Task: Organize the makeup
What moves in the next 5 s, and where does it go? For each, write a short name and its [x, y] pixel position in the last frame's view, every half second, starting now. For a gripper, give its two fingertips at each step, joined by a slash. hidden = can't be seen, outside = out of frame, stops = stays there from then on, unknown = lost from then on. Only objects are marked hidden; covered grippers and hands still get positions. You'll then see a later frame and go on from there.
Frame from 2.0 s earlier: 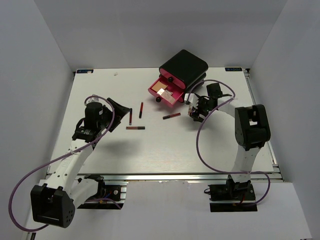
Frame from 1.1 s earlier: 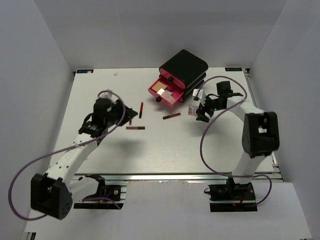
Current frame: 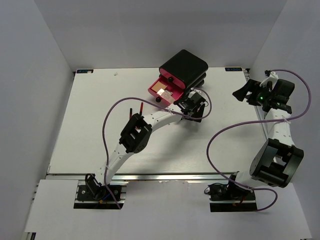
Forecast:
robot's left gripper: [182, 115]/[197, 118] [187, 110]/[201, 113] [188, 108]/[202, 109] [187, 110]/[198, 111] [181, 118]/[194, 121] [181, 119]/[192, 122] [181, 117]/[193, 119] [162, 89]/[174, 88] [164, 93]/[175, 95] [162, 86]/[177, 88] [147, 99]/[147, 99]
robot's right gripper: [234, 93]/[246, 96] [233, 93]/[244, 97] [233, 92]/[244, 96] [233, 90]/[244, 95] [233, 90]/[243, 95] [232, 90]/[242, 95] [233, 90]/[243, 95] [230, 93]/[239, 97] [226, 96]/[236, 99] [224, 96]/[234, 99] [218, 101]/[221, 101]

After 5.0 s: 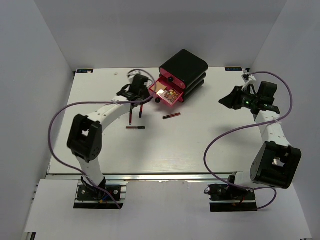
colorful eyeshadow palette: [171, 94] [171, 94] [177, 90] hidden hidden hidden hidden hidden hidden hidden hidden
pink middle drawer: [167, 91] [168, 90] [173, 86] [177, 83] [179, 81] [181, 80] [182, 79] [182, 79] [182, 79] [182, 79] [185, 79]
robot's left gripper: [149, 98]/[149, 98] [154, 98]/[155, 97] [156, 95]/[163, 89] [162, 93]/[170, 84] [163, 92]/[164, 91] [164, 90]/[167, 83] [163, 95]/[165, 90] [165, 91]/[167, 87] [168, 96]/[171, 90] [170, 93]/[172, 90] [169, 98]/[171, 92]
robot's right gripper: [219, 101]/[222, 100] [215, 102]/[218, 102] [215, 103]/[218, 102] [216, 103]/[218, 102] [215, 104]/[218, 103] [215, 104]/[218, 103] [215, 104]/[218, 103] [215, 105]/[218, 105] stops

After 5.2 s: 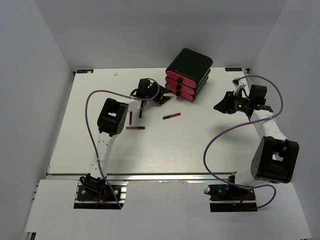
pink bottom drawer: [186, 86] [186, 86] [186, 86] [186, 86] [183, 89] [179, 94] stops
robot's left gripper: [170, 98]/[172, 92] [172, 100]/[175, 93] [176, 98]/[178, 92] [178, 95]/[179, 91] [175, 100]/[176, 96] [170, 105]/[172, 97] [150, 95]/[150, 95] [120, 129]/[126, 122] [121, 134]/[128, 126] [128, 142]/[133, 131] [134, 140]/[138, 129]
robot's right gripper: [214, 107]/[217, 106] [214, 107]/[217, 106] [214, 107]/[217, 106] [214, 107]/[217, 106] [213, 108]/[217, 106] [195, 126]/[199, 116] [178, 127]/[175, 117] [170, 117]/[168, 110] [171, 118]/[169, 114] [171, 119]/[171, 118] [175, 89]/[176, 88]

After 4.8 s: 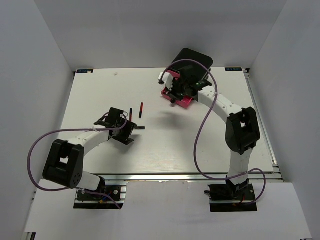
orange-red lip gloss tube: [135, 128] [135, 128] [135, 128] [135, 128] [137, 128] [142, 123] [171, 89] [174, 93] hidden hidden hidden
robot's left gripper: [133, 139]/[138, 129] [134, 140]/[138, 129] [134, 139]/[138, 128] [136, 134]/[139, 124] [139, 130]/[139, 128] [144, 124]/[145, 122] [174, 90]/[175, 88] [175, 94]/[180, 87] [157, 97]/[161, 96] [136, 107]/[145, 109] [140, 109]/[142, 110]
robot's right gripper: [170, 97]/[171, 96] [178, 93]/[179, 92] [175, 98]/[180, 91] [175, 100]/[180, 92] [175, 112]/[182, 98] [183, 105]/[184, 102] [200, 92]/[200, 92] [202, 96]/[202, 96] [201, 98]/[202, 98] [197, 105]/[201, 101] [197, 105]/[201, 102]

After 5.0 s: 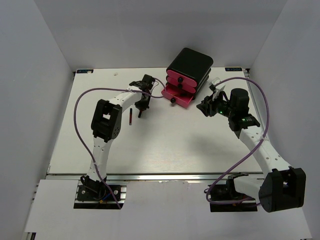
bright red lip gloss tube: [142, 110] [157, 107] [171, 96] [178, 92] [177, 95] stops
dark red lip gloss tube: [130, 116] [130, 116] [130, 116] [130, 116] [130, 116] [130, 116] [128, 116] [143, 113] [168, 94] [176, 93] [178, 94]
robot's left gripper: [140, 109]/[142, 110] [153, 110]/[154, 109] [169, 92]/[170, 91] [178, 89]/[179, 86] [173, 89]/[173, 89] [122, 110]/[133, 109] [126, 118]/[128, 118] [140, 114]/[142, 114] [169, 92]/[169, 90] [177, 91]/[178, 89] [176, 93]/[177, 88]
robot's right gripper: [197, 105]/[201, 102] [197, 105]/[201, 102] [198, 105]/[202, 102] [198, 106]/[202, 103] [198, 107]/[203, 103] [191, 120]/[199, 107] [191, 123]/[198, 111] [191, 122]/[198, 111] [192, 119]/[200, 108] stops

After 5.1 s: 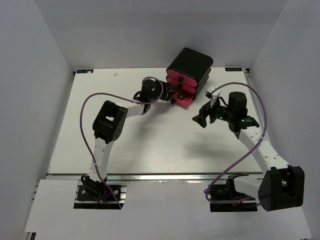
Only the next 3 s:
pink bottom drawer: [179, 94] [179, 94] [179, 94] [181, 91] [185, 86] stops
robot's left gripper: [176, 92]/[177, 86] [171, 95]/[171, 95] [168, 104]/[168, 104] [170, 96]/[171, 95] [173, 95]/[175, 88] [167, 101]/[169, 96] [145, 83]/[156, 78]
robot's right gripper: [192, 118]/[202, 107] [194, 107]/[203, 95] [189, 80]/[200, 70] [191, 79]/[197, 72] [191, 79]/[197, 73] [190, 82]/[201, 72] [202, 79]/[218, 72]

